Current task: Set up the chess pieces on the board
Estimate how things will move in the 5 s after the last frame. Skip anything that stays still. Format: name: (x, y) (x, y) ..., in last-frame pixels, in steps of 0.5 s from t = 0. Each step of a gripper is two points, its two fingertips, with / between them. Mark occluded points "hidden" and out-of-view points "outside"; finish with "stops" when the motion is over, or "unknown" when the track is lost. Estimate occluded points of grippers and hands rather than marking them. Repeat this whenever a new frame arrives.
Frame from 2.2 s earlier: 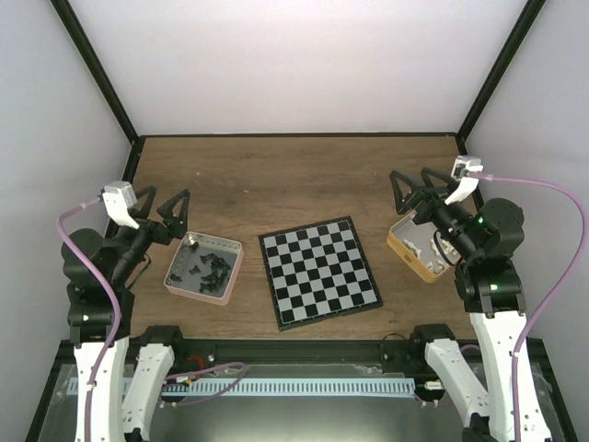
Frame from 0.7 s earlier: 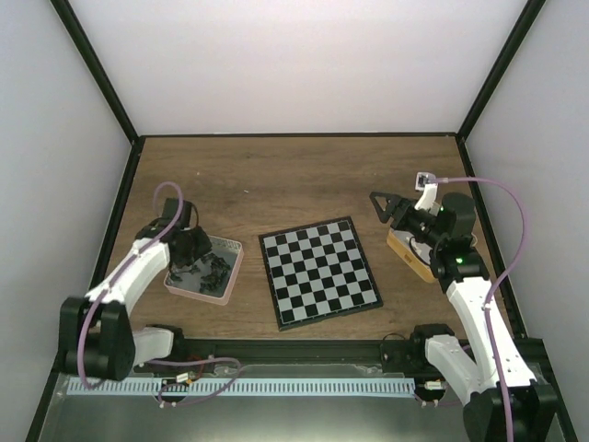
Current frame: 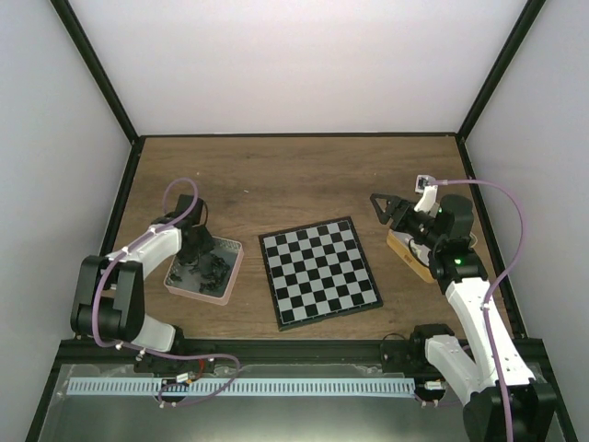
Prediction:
black chess piece: hidden hidden hidden hidden hidden (229, 234) (229, 235) (228, 235) (260, 228) hidden hidden
robot's left gripper: (197, 252)/(207, 246) (191, 251)/(202, 242) (193, 252)/(201, 244) (194, 252)/(199, 247) (209, 238)/(212, 233) (224, 233)/(226, 227) (226, 236)/(227, 230) (227, 238)/(228, 231) (215, 232)/(227, 217) (193, 168)/(216, 168) (186, 168)/(212, 169)
robot's right gripper: (372, 196)/(388, 200) (372, 196)/(388, 200) (372, 196)/(388, 200) (372, 197)/(387, 202) (313, 222)/(326, 222) (241, 241)/(257, 237) (228, 237)/(238, 234) (228, 236)/(231, 235) (247, 233)/(251, 232) (297, 237)/(301, 236) (295, 240)/(298, 239)

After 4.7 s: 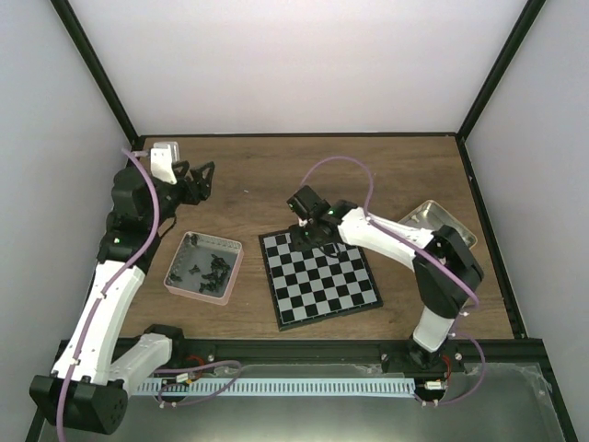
robot's left gripper: (189, 163)/(214, 164) (185, 167)/(211, 168) (180, 168)/(209, 167) stops
robot's right gripper: (298, 241)/(301, 240) (296, 244)/(299, 243) (288, 239)/(300, 236) (290, 240)/(298, 239) (289, 240)/(297, 238) (294, 239)/(298, 238) (297, 232)/(301, 231) (296, 228)/(299, 227) (299, 226)/(303, 226) stops

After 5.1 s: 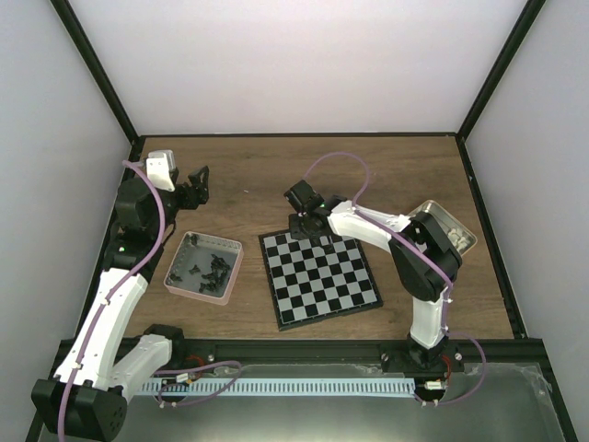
black chess piece: (224, 266) (224, 266) (224, 266) (224, 266) (224, 266) (224, 266) (224, 266) (218, 258) (216, 242) (234, 222) (237, 221)
black chess piece: (215, 259) (215, 259) (215, 259) (215, 259) (215, 259) (215, 259) (215, 259) (213, 253) (212, 238) (227, 217) (230, 217)
robot's left gripper: (178, 169)/(207, 168) (178, 169)/(208, 168) (184, 172)/(212, 169) (193, 237)/(206, 229) (206, 257)/(217, 251) (208, 252)/(216, 246) (211, 254)/(216, 250) (212, 253)/(214, 251) (201, 229)/(203, 228) (223, 211)/(224, 209) (229, 215)/(229, 213)
robot's right gripper: (298, 229)/(304, 229) (297, 229)/(306, 228) (299, 211)/(312, 210) (307, 220)/(320, 220) (307, 222)/(320, 221) (307, 221)/(320, 220) (307, 221)/(320, 221) (306, 222)/(319, 221) (284, 228)/(297, 227) (248, 229)/(257, 233) (239, 224)/(245, 228)

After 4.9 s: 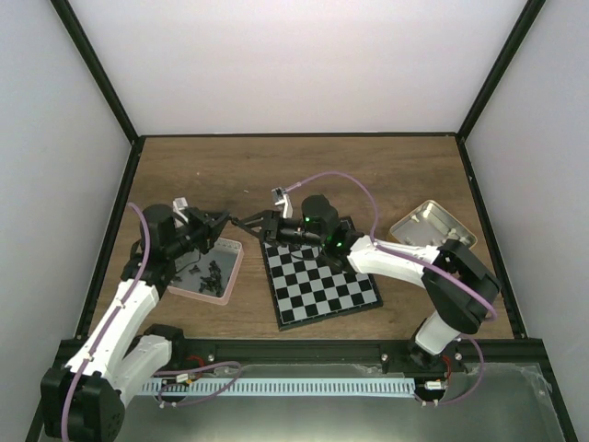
black chess piece: (237, 221) (237, 221) (259, 219) hidden hidden hidden hidden hidden hidden hidden hidden
black chess piece: (230, 217) (230, 217) (225, 213) (245, 191) (244, 188) (244, 188) (245, 190) stops
robot's left gripper: (229, 215)/(229, 213) (229, 214)/(229, 212) (222, 212)/(222, 210) (239, 178)/(241, 178) (241, 173)/(243, 174) (243, 174)/(244, 175) stops
robot's right gripper: (239, 224)/(245, 228) (239, 225)/(242, 227) (253, 222)/(255, 223) (324, 239)/(327, 239) (334, 260)/(342, 259) (332, 258)/(343, 257) (336, 254)/(339, 253) (338, 238)/(341, 238) (343, 221)/(346, 221) (341, 218)/(345, 219) (340, 220)/(348, 222)

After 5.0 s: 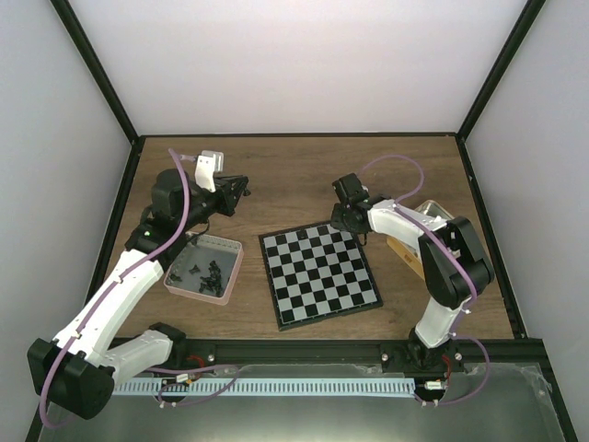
black chess piece: (247, 192) (252, 191) (253, 193) (254, 193) (259, 194) (267, 203) (268, 210) (270, 213) (268, 213) hidden hidden
robot's left gripper: (245, 178)/(247, 179) (250, 178)/(251, 178) (252, 182)/(253, 181) (253, 184)/(254, 183) (248, 186)/(260, 182) (262, 201)/(266, 200) (265, 205)/(267, 203) (265, 205)/(266, 204) (274, 215)/(277, 215) (282, 225)/(284, 226) (283, 232)/(285, 232)
robot's right gripper: (339, 220)/(349, 223) (318, 202)/(338, 205) (252, 200)/(266, 193) (251, 197)/(256, 194) (256, 198)/(260, 194) (266, 209)/(269, 202) (266, 215)/(269, 208) (264, 225)/(276, 202) (313, 215)/(336, 213) (334, 212)/(357, 218) (333, 214)/(356, 221)

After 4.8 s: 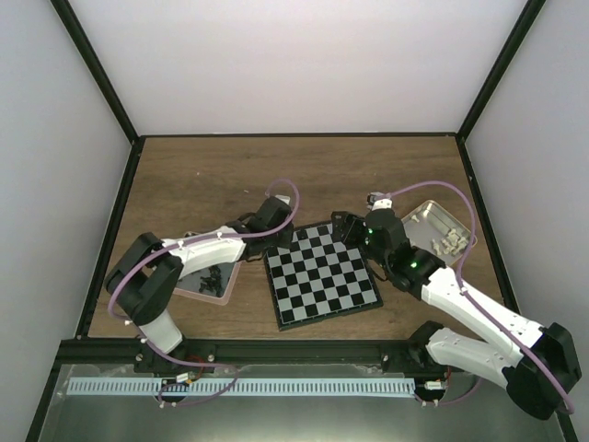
robot's left gripper: (284, 229)/(286, 229) (283, 232)/(285, 233) (289, 232)/(291, 232) (287, 232)/(293, 234) (282, 221)/(293, 223) (232, 210)/(245, 207) (189, 253)/(200, 246) (186, 249)/(194, 243) (186, 239)/(193, 235) (187, 234)/(192, 231) (189, 233)/(190, 232)

